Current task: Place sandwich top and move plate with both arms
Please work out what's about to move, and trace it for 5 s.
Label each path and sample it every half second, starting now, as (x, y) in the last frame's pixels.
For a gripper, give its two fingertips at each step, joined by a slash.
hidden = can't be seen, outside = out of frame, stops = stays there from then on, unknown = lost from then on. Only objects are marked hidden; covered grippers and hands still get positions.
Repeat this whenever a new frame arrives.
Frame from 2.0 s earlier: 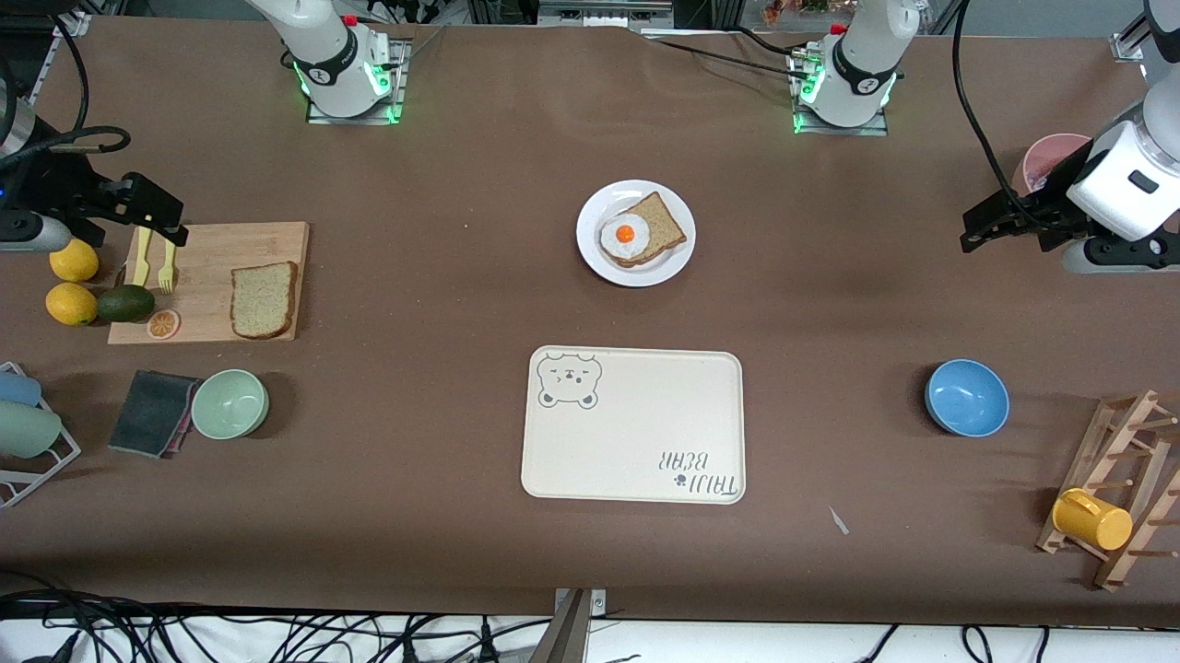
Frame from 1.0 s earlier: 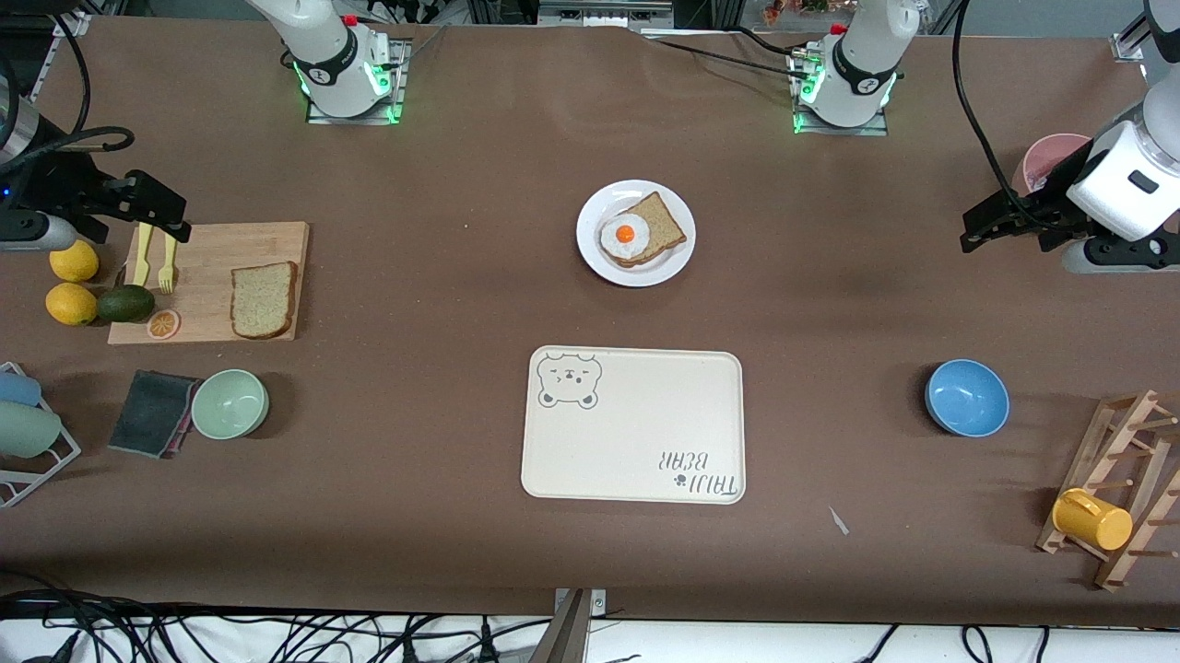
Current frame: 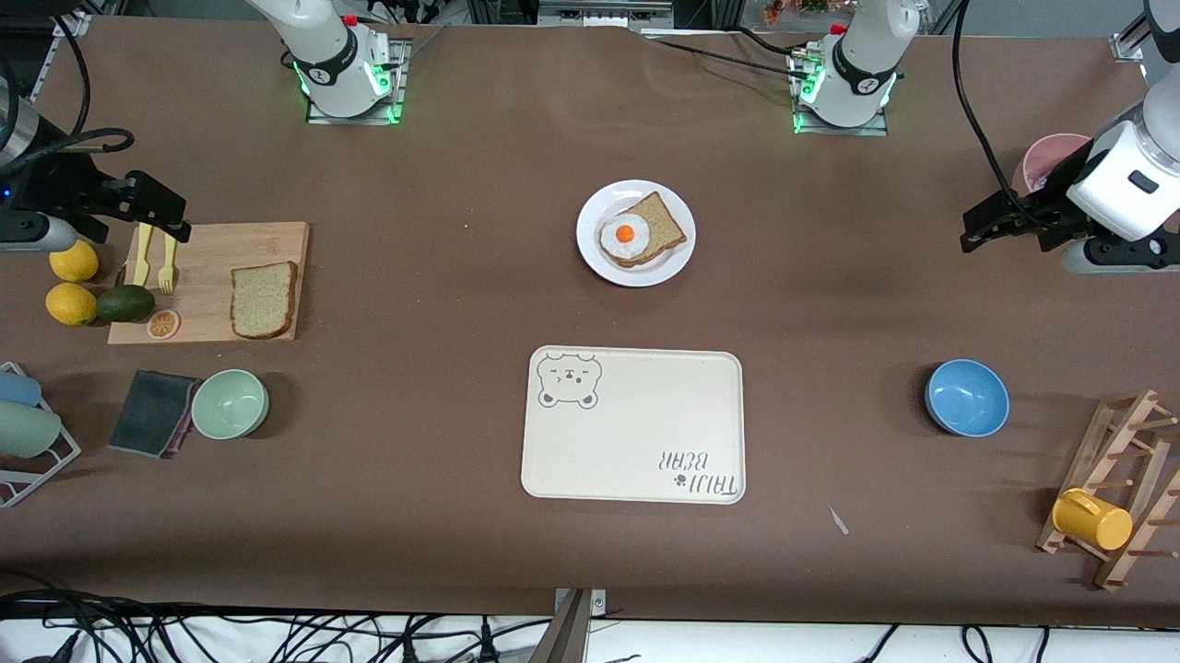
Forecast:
robot's right gripper: (108, 239)/(183, 238) (109, 238)/(184, 238) (110, 238)/(186, 238) (141, 253)/(211, 253) (179, 291)/(243, 292) (210, 301)/(269, 306) (245, 301)/(298, 305) (277, 303)/(310, 303) (282, 297)/(310, 297) stops

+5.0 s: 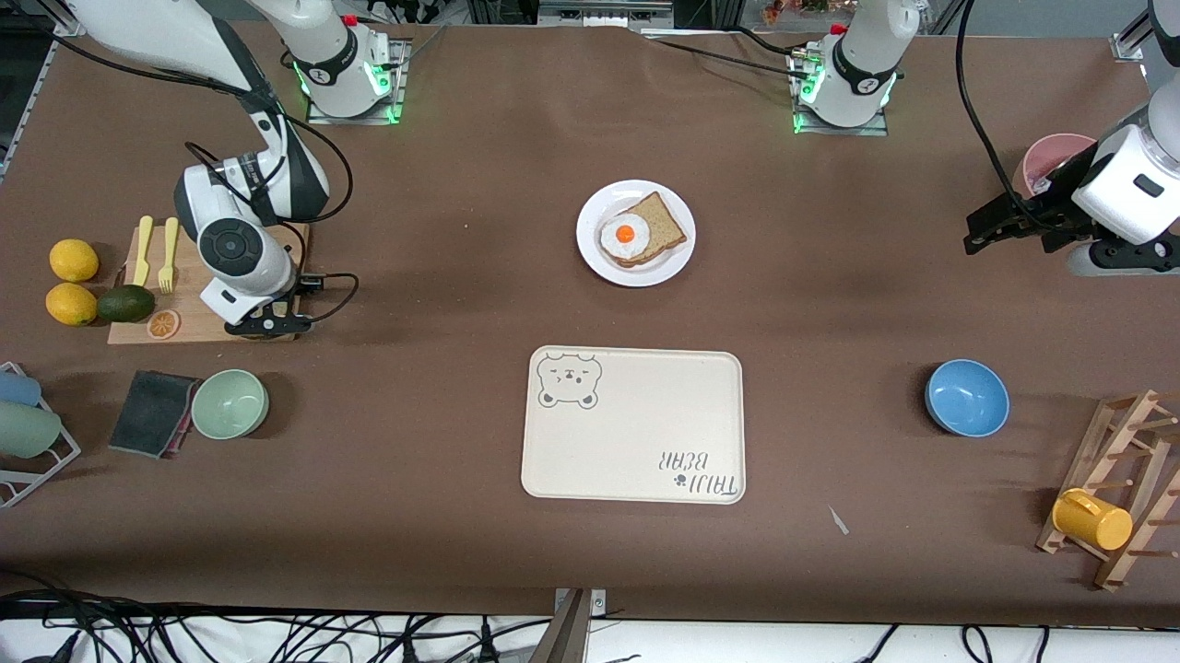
plain bread slice: (264, 300) (264, 300) (264, 300) (261, 300) (259, 300) (290, 303) (385, 302) (492, 276) (556, 242) (600, 229) (618, 222)
robot's right gripper: (274, 294)/(302, 293) (274, 296)/(301, 296) (281, 297)/(287, 297) (282, 297)/(286, 297) (272, 297)/(276, 297) (296, 295)/(300, 295) (397, 292)/(402, 292) (509, 269)/(513, 270) (580, 234)/(584, 236) (626, 231)/(630, 233) (638, 220)/(642, 222)

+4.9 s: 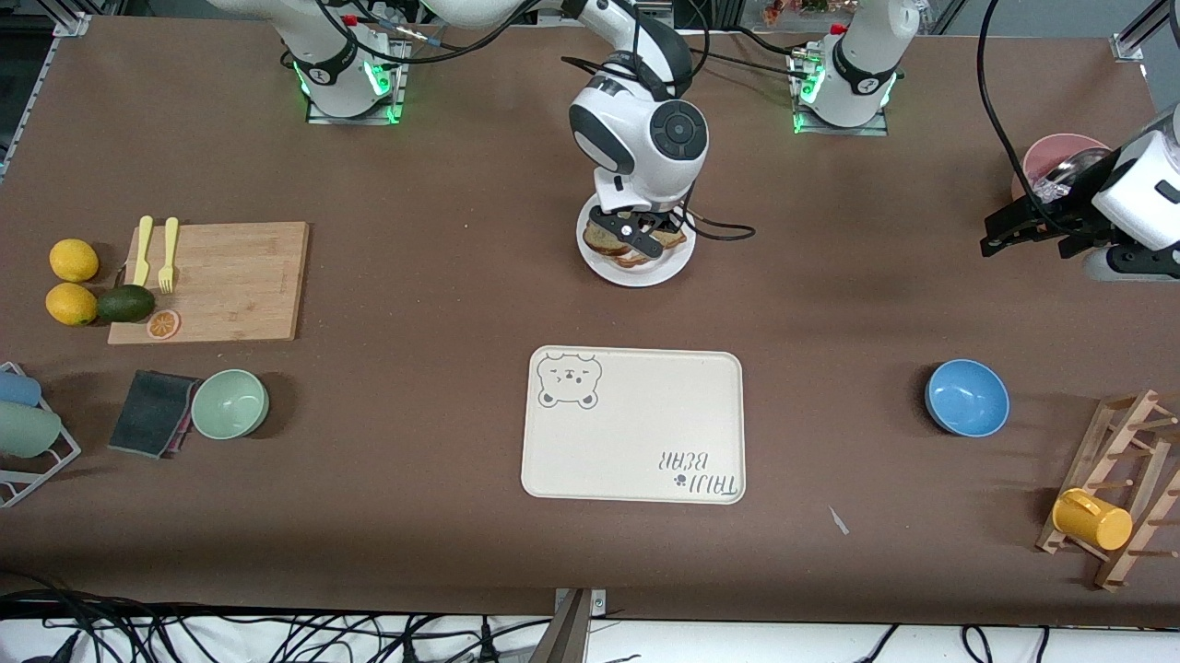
robot's left gripper: (985, 248)/(1056, 250) (985, 248)/(1056, 251) (985, 248)/(1056, 251) (985, 248)/(1057, 251) (985, 248)/(1057, 251) (984, 247)/(1056, 252) (946, 260)/(1014, 272) (828, 262)/(890, 276) (765, 260)/(819, 273) (746, 248)/(780, 274) (766, 244)/(782, 271)
robot's right gripper: (638, 220)/(641, 222) (638, 232)/(641, 234) (634, 232)/(648, 242) (624, 229)/(659, 255) (531, 273)/(581, 300) (325, 290)/(387, 303) (151, 252)/(223, 249) (142, 212)/(216, 208) (148, 212)/(221, 208) (152, 231)/(223, 228) (156, 241)/(227, 237)

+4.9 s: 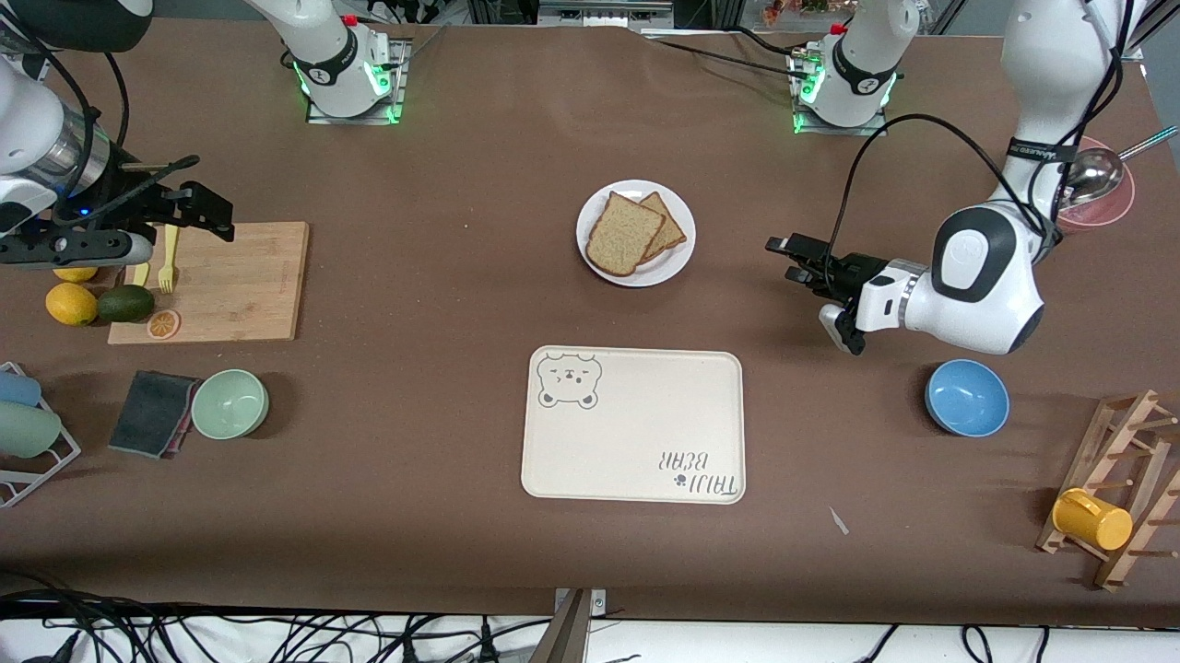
plain bread slice: (625, 234) (625, 234) (625, 234) (625, 234) (625, 234) (627, 236) (628, 269) (630, 303) (635, 359) (644, 440) (640, 444)
white round plate: (636, 232) (636, 232) (636, 232) (636, 232) (636, 232) (634, 232) (634, 264) (634, 296) (638, 349) (646, 423) (642, 428)
darker bread slice: (643, 230) (643, 230) (643, 230) (643, 230) (643, 228) (642, 228) (643, 259) (644, 290) (648, 340) (654, 411) (649, 415)
robot's left gripper: (769, 243)/(786, 270) (714, 235)/(727, 258) (687, 235)/(701, 257) (681, 250)/(687, 262) (678, 248)/(681, 255) (679, 251)/(680, 252) (679, 253)/(680, 254) (682, 288)/(683, 289) (696, 359)/(696, 360) (709, 435)/(710, 435) (699, 431)/(700, 431)

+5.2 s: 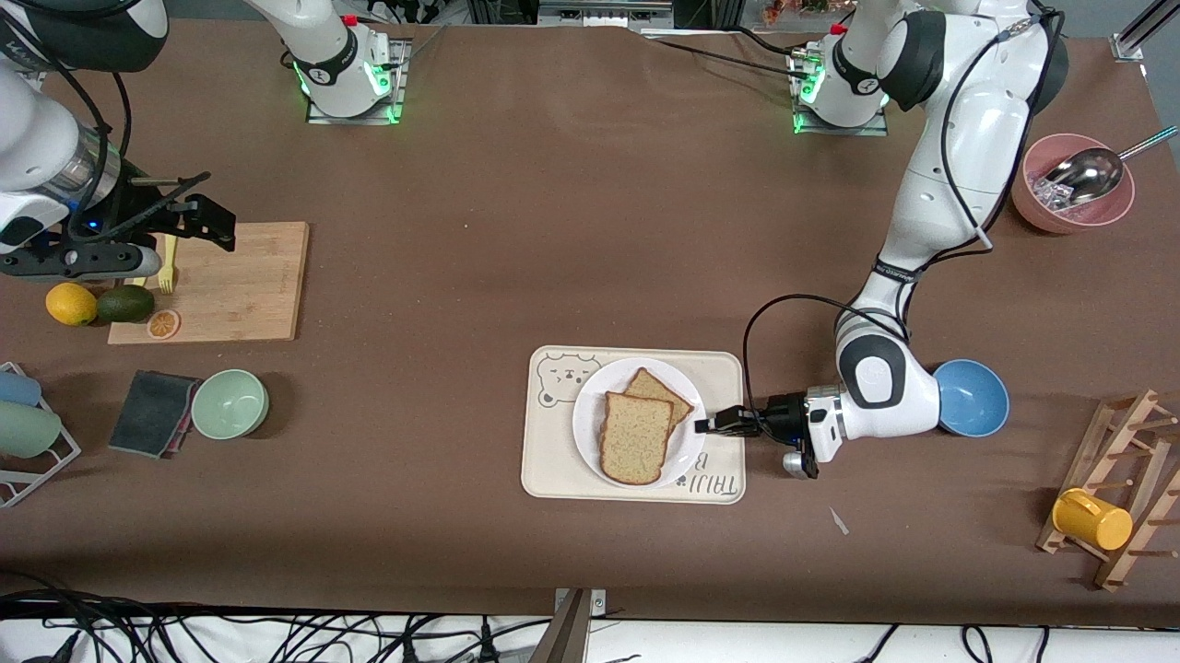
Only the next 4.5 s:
robot's left gripper: (695, 427)/(695, 427) (692, 426)/(698, 431) (697, 425)/(712, 437) (728, 425)/(755, 441) (782, 414)/(822, 435) (840, 385)/(892, 407) (913, 294)/(982, 313) (950, 210)/(1027, 228) (939, 217)/(1010, 223) (935, 217)/(1006, 223)

